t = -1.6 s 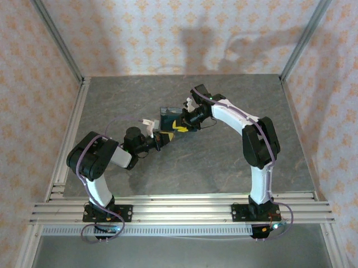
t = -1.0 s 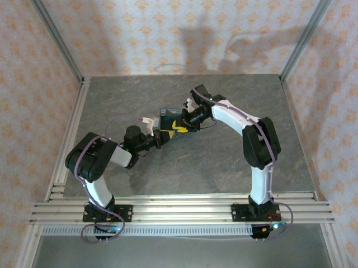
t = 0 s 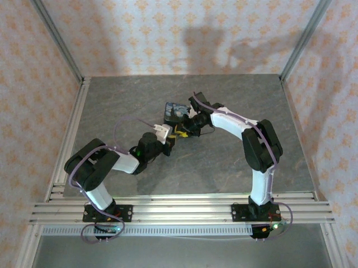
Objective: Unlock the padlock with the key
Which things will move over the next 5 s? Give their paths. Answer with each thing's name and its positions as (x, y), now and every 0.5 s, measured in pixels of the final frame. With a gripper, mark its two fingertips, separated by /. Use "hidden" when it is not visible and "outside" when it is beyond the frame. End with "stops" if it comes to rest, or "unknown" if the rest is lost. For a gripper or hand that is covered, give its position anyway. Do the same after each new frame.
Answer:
robot's right gripper: (177, 133)/(179, 134) (176, 134)/(180, 137) (177, 134)/(182, 137) (182, 136)/(188, 139) (181, 136)/(186, 141) (179, 132)/(184, 138) (179, 133)/(184, 139) (178, 133)/(183, 139) (178, 133)/(182, 138) stops

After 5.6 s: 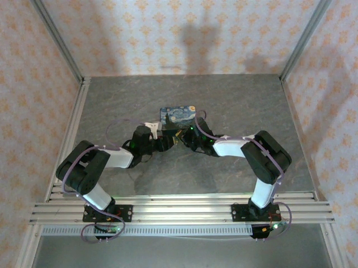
robot's left gripper: (168, 140)/(174, 140) (173, 140)/(177, 140) (175, 142)/(177, 142) (176, 142)/(177, 142) (175, 141)/(177, 141) (177, 141)/(177, 141) (176, 141)/(176, 141) (176, 142)/(176, 142) (172, 143)/(172, 143) (172, 143)/(172, 143) (169, 141)/(169, 141)
robot's right gripper: (179, 136)/(180, 137) (179, 137)/(180, 137) (179, 136)/(180, 137) (180, 136)/(180, 137) (178, 137)/(179, 138) (179, 137)/(179, 138) (179, 137)/(179, 137) (180, 138)/(180, 138) (180, 131)/(184, 135) (183, 131)/(188, 136) (182, 131)/(187, 137)

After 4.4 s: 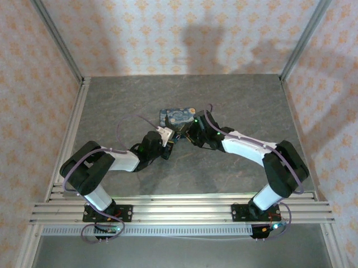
small teal padlock: (177, 137) (175, 138) (173, 138) (171, 137) (168, 135) (166, 135) (169, 135) (170, 136) (171, 137) (171, 137) hidden
small silver key: (174, 141) (172, 140) (170, 140) (168, 140) (165, 138) (164, 138) (167, 138) (168, 139) (168, 140) (168, 140) hidden
robot's left gripper: (172, 143)/(172, 143) (170, 141)/(170, 142) (168, 141)/(168, 141) (165, 140)/(165, 140) (160, 140)/(160, 140) (160, 142)/(160, 142) (163, 143)/(163, 143) (167, 143)/(167, 143) stops
robot's right gripper: (183, 131)/(187, 136) (182, 131)/(187, 137) (181, 131)/(186, 137) (182, 133)/(187, 139) (183, 135)/(187, 140) (181, 133)/(186, 139) (176, 135)/(180, 141) (174, 135)/(179, 140) (172, 137)/(176, 142) (171, 138)/(176, 143) (169, 136)/(175, 141)

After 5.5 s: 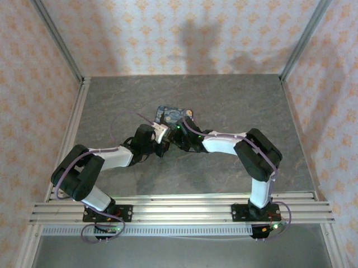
small teal padlock: hidden (170, 137) (180, 139) (182, 139) (185, 138) (185, 137) (186, 136) (186, 141) (185, 149) (187, 158) (192, 161)
small silver key: hidden hidden (178, 146) (180, 146) (182, 145) (182, 143) (183, 142) (184, 147) (184, 156) (187, 165) (191, 166)
robot's left gripper: (170, 143)/(170, 143) (169, 143)/(170, 143) (163, 143)/(167, 145) (162, 143)/(166, 145) (158, 143)/(162, 144) (155, 144)/(160, 145) (152, 145)/(157, 147) (142, 142)/(153, 145) (127, 137)/(148, 138) (123, 148)/(143, 147) (123, 149)/(143, 148)
robot's right gripper: (170, 138)/(174, 141) (173, 140)/(173, 140) (181, 141)/(182, 141) (186, 140)/(187, 140) (187, 138)/(187, 138) (188, 137)/(188, 137) (189, 135)/(190, 135) (195, 129)/(195, 129) (190, 141)/(191, 141) (189, 161)/(189, 161) (190, 157)/(196, 158)

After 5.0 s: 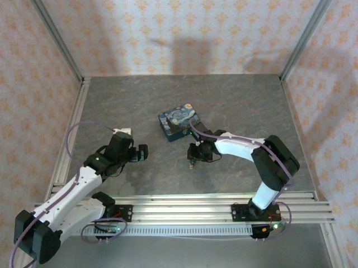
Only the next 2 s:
robot's left gripper: (123, 149)/(143, 148) (111, 134)/(134, 133) (103, 132)/(123, 130) (109, 128)/(129, 127) (110, 124)/(129, 123)
robot's right gripper: (190, 157)/(197, 158) (203, 130)/(224, 132) (245, 134)/(265, 140) (251, 126)/(270, 134) (248, 120)/(267, 128)

